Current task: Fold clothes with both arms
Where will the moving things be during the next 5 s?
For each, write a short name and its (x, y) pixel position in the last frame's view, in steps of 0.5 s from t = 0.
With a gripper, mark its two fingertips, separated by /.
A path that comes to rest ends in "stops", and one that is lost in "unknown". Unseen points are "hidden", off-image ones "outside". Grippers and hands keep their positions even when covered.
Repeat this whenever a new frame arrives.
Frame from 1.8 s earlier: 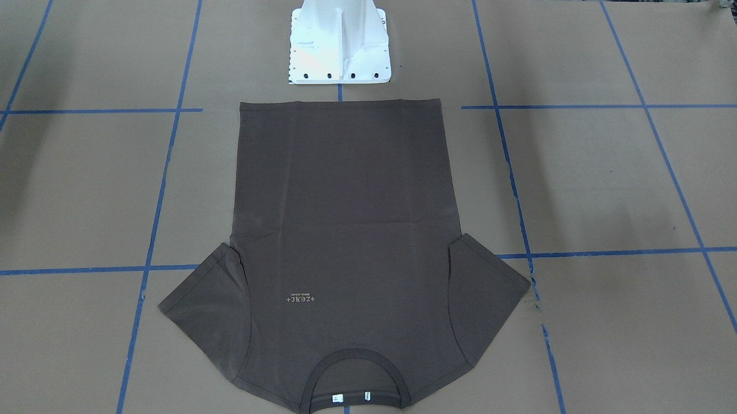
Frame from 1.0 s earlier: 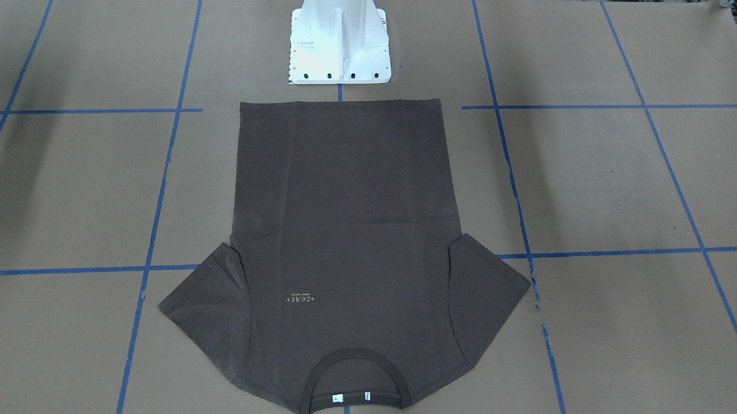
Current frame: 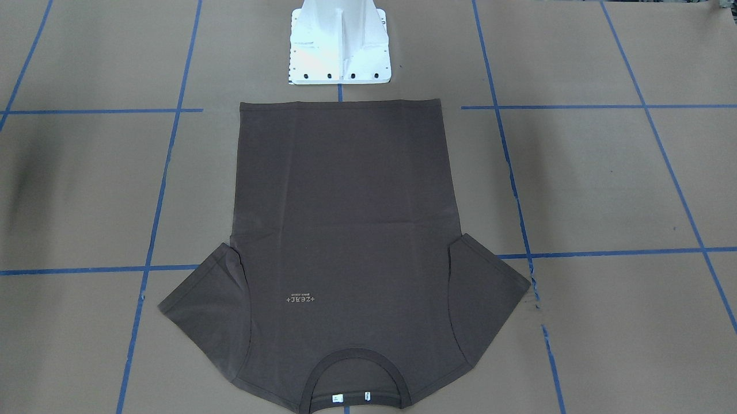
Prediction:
robot's right gripper: outside (61, 297)/(8, 307) (157, 306)/(119, 310) (174, 311)/(140, 314) (180, 312)/(151, 314) (182, 311)/(154, 313) (182, 310)/(154, 313) (175, 312)/(163, 313) (184, 313)/(183, 313) (244, 301)/(243, 301) (285, 299)/(284, 299)

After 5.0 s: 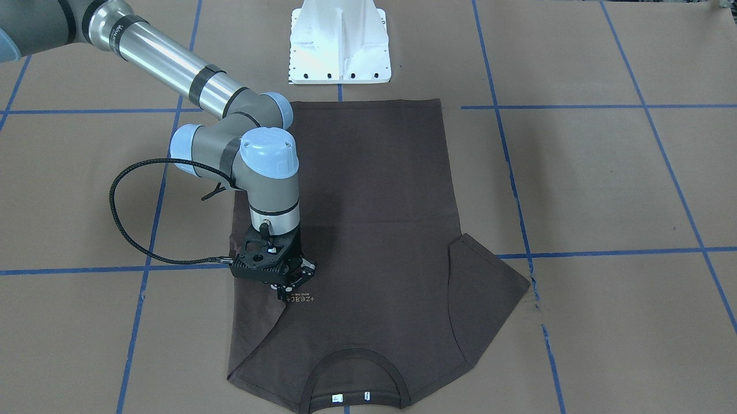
robot's left gripper: outside outside outside/(719, 193) (654, 238)/(612, 221) (547, 264)/(525, 262) (527, 281)/(506, 281) (528, 284)/(508, 283) (532, 285)/(511, 284) (532, 286)/(513, 286) (522, 288)/(517, 288) (502, 290)/(501, 290)
robot's right gripper: (285, 299)/(283, 299) (293, 303)/(266, 301) (208, 307)/(154, 312) (36, 300)/outside outside outside stops

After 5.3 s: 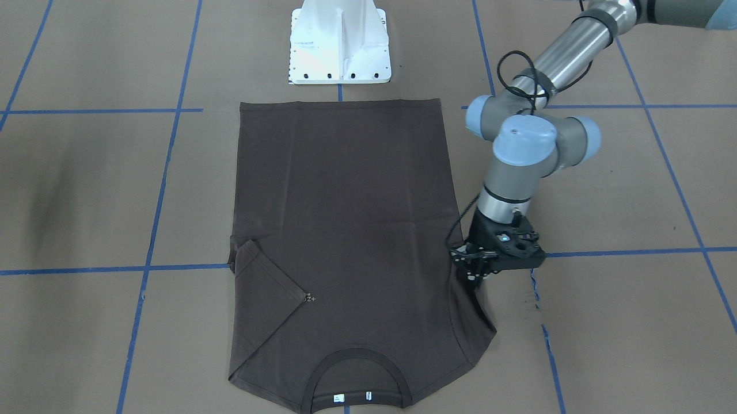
robot's left gripper: (474, 286)/(472, 287) (433, 288)/(432, 289) (442, 287)/(419, 287) (457, 251)/(413, 245) (454, 195)/(413, 186) (447, 134)/(412, 127) (445, 110)/(418, 109) stops
robot's right gripper: outside outside outside (47, 240)/outside (159, 164)/(114, 167) (223, 116)/(187, 117) (238, 98)/(205, 99) stops

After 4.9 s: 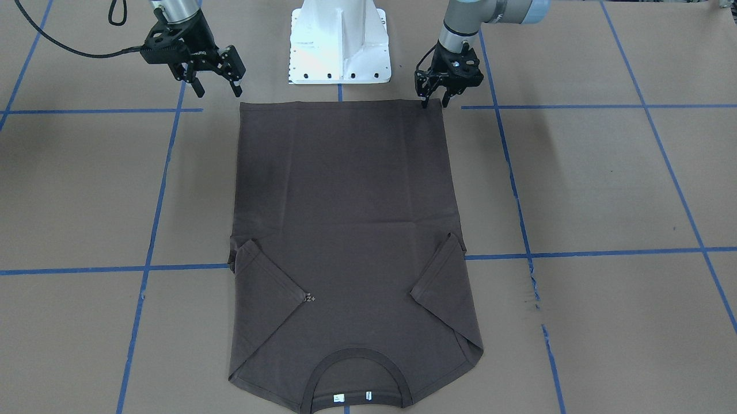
dark brown T-shirt: (349, 256) (349, 256) (349, 256) (349, 256) (349, 256) (349, 256) (349, 256) (349, 256) (349, 256) (349, 256) (347, 233)
robot's left gripper: (443, 107)/(423, 108) (433, 108)/(430, 108) (431, 107)/(430, 107) (429, 108)/(428, 109) (431, 111)/(430, 111) (430, 112)/(429, 112) (430, 110)/(430, 110) (431, 111)/(430, 111) (431, 111)/(430, 111) (430, 110)/(429, 110) (431, 94)/(430, 94)
robot's right gripper: (239, 97)/(205, 98) (239, 97)/(205, 98) (241, 97)/(213, 96) (246, 103)/(226, 102) (251, 102)/(231, 100) (253, 103)/(234, 102) (258, 104)/(241, 103) (256, 105)/(239, 104) (254, 106)/(241, 105) (248, 107)/(247, 107) (241, 92)/(240, 92)

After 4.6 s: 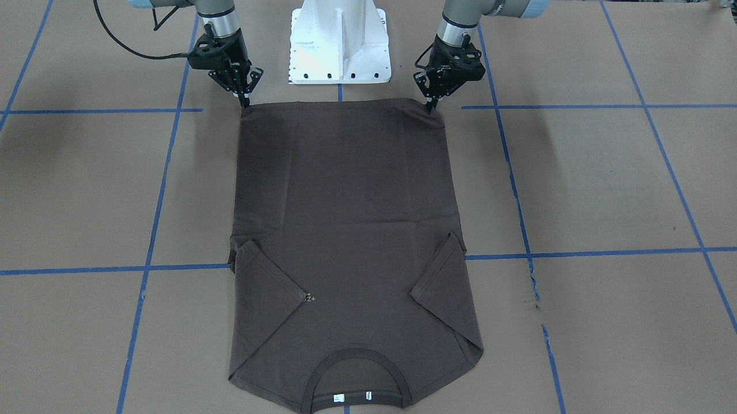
dark brown T-shirt: (349, 256) (347, 225) (345, 193) (346, 193) (348, 217) (351, 242) (351, 247) stops
robot's left gripper: (430, 110)/(429, 110) (431, 75)/(430, 75) (431, 21)/(430, 21) (446, 79)/(445, 79) (473, 162)/(471, 162) (472, 237)/(471, 237) (465, 270)/(463, 270) (471, 282)/(470, 282) (479, 279)/(466, 278) (504, 231)/(461, 225) (479, 183)/(454, 181)
robot's right gripper: (247, 108)/(247, 108) (237, 76)/(236, 76) (221, 33)/(221, 33) (211, 75)/(210, 75) (195, 154)/(194, 154) (214, 255)/(213, 254) (228, 293)/(227, 293) (228, 296)/(227, 296) (241, 293)/(227, 289) (235, 277)/(188, 272) (226, 272)/(178, 270)

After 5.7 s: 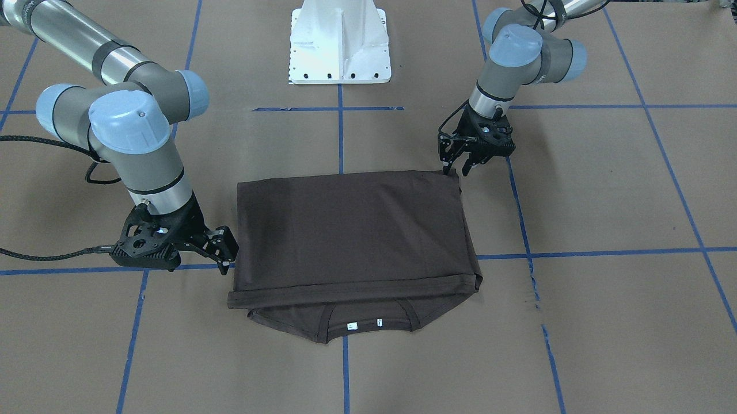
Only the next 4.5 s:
dark brown T-shirt: (355, 250) (355, 250) (355, 250) (355, 250) (356, 250) (365, 255) (384, 277) (402, 298) (409, 306) (409, 306)
robot's left gripper: (462, 175)/(445, 173) (458, 175)/(446, 174) (458, 176)/(446, 175) (455, 174)/(444, 173) (450, 174)/(449, 174) (477, 196)/(476, 196) (528, 282)/(527, 282) (536, 358)/(534, 358) (556, 355)/(534, 352) (560, 322)/(512, 310)
robot's right gripper: (224, 273)/(176, 270) (223, 273)/(175, 270) (223, 273)/(175, 270) (222, 274)/(174, 271) (223, 274)/(174, 271) (223, 274)/(175, 270) (225, 273)/(176, 270) (229, 268)/(181, 266) (265, 257)/(220, 252) (307, 256)/(279, 251)

